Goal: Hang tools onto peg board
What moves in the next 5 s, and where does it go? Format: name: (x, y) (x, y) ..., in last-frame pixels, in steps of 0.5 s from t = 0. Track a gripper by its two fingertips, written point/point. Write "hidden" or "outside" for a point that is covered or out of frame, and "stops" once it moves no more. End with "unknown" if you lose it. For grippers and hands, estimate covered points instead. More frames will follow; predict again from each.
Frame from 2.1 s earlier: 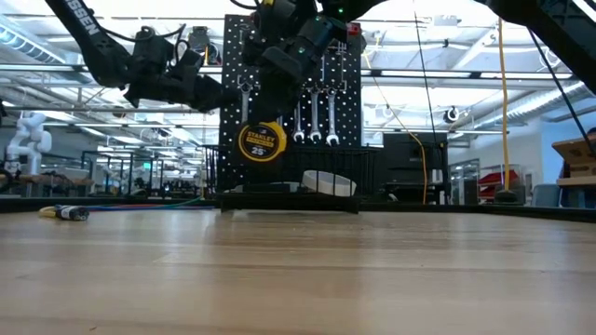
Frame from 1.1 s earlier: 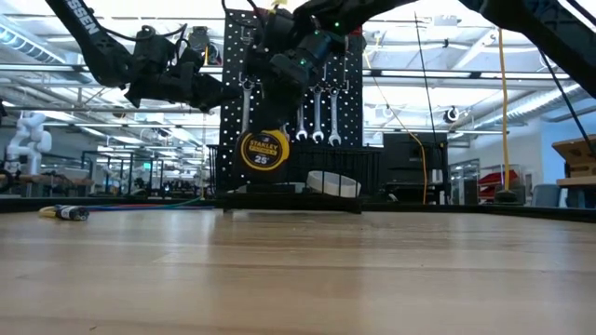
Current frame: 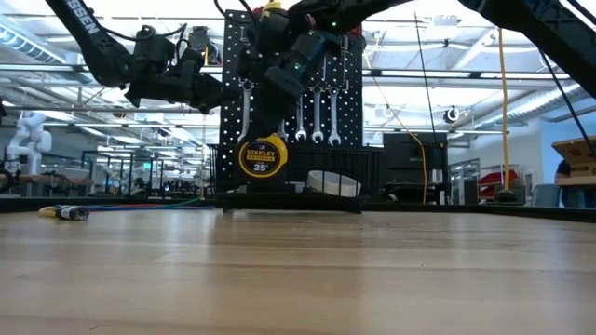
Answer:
yellow and black tape measure: (262, 160) (265, 159) (263, 159) (252, 159) (246, 161) stops
robot's left gripper: (241, 97)/(240, 95) (241, 97)/(240, 95) (240, 97)/(240, 95) (234, 97)/(233, 95) (233, 104)/(233, 96) (214, 93)/(216, 84) (203, 70)/(201, 54) (224, 32)/(215, 8) (182, 4)/outside (186, 49)/(175, 20) (182, 75)/(173, 49)
robot's right gripper: (249, 142)/(249, 145) (251, 110)/(250, 114) (283, 97)/(278, 106) (311, 73)/(305, 88) (345, 80)/(340, 93) (352, 81)/(347, 93) (343, 70)/(338, 84) (320, 55)/(319, 72) (362, 41)/(359, 60) (377, 73)/(373, 93) (415, 76)/(409, 100)

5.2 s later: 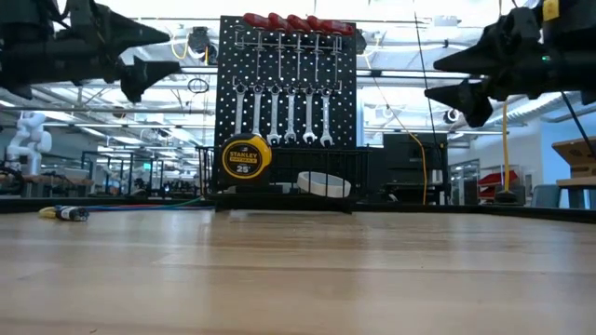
robot's left gripper: (181, 67)/(172, 41) (180, 72)/(173, 48) (178, 81)/(171, 57) (176, 98)/(170, 74) (174, 109)/(172, 93) stops
robot's right gripper: (431, 65)/(422, 92) (441, 85)/(437, 108) (461, 99)/(461, 117) (462, 107)/(461, 121) (483, 90)/(462, 107) (469, 92)/(453, 106) stops

